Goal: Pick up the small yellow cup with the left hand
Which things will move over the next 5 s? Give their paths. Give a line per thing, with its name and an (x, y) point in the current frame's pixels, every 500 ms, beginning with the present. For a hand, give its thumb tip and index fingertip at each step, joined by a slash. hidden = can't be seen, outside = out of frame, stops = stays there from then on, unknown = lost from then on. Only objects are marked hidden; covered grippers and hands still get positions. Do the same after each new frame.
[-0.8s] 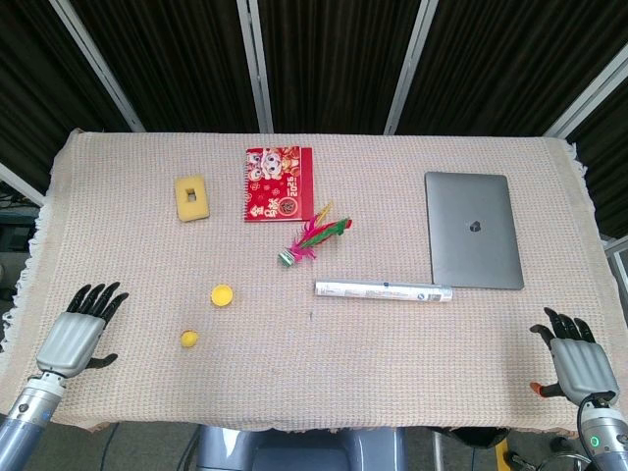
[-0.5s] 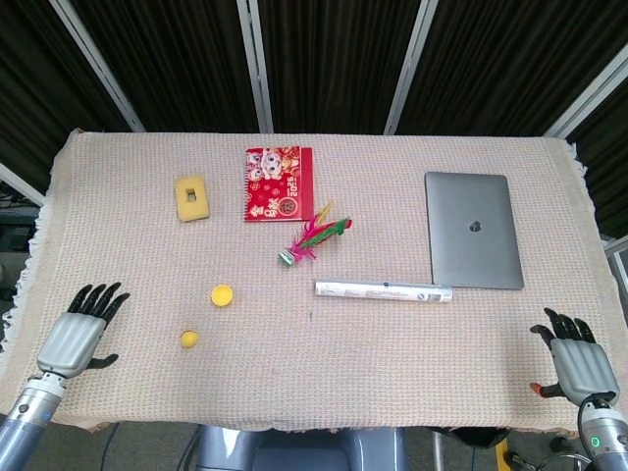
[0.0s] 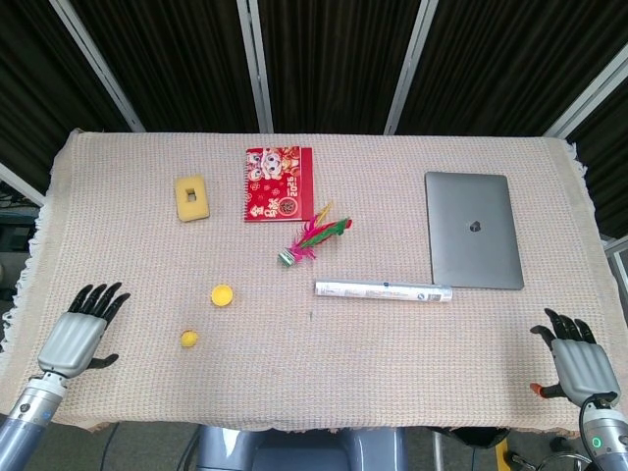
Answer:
small round yellow object: (188, 339) (188, 339) (188, 339) (188, 339) (188, 339) (188, 339) (188, 339) (186, 335) (183, 324) (190, 303) (207, 299)
left robot hand: (117, 355)/(129, 293) (120, 353)/(133, 293) (141, 348)/(157, 295) (168, 344)/(185, 301) (181, 349)/(193, 318) (183, 349)/(191, 326) (187, 348)/(192, 329) (186, 345)/(191, 326) (184, 333)/(189, 315) (191, 312)/(196, 296) (207, 308)/(212, 291)

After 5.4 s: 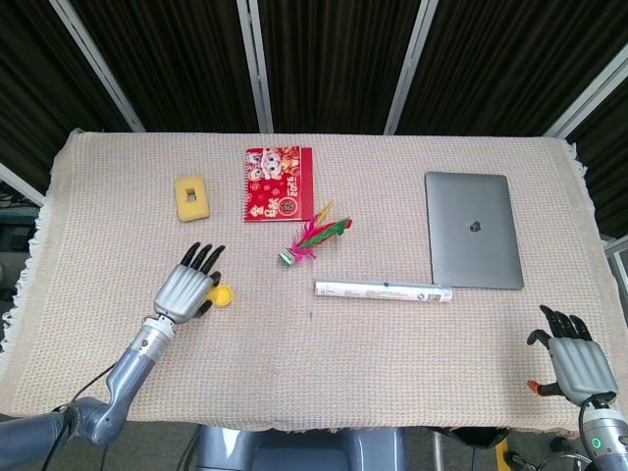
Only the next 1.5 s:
small round yellow object: (211, 292) (219, 295) (223, 297) (223, 299)
left robot hand: (210, 301)/(215, 286) (218, 303)/(224, 287) (223, 306)/(229, 286) (224, 309)/(232, 284)

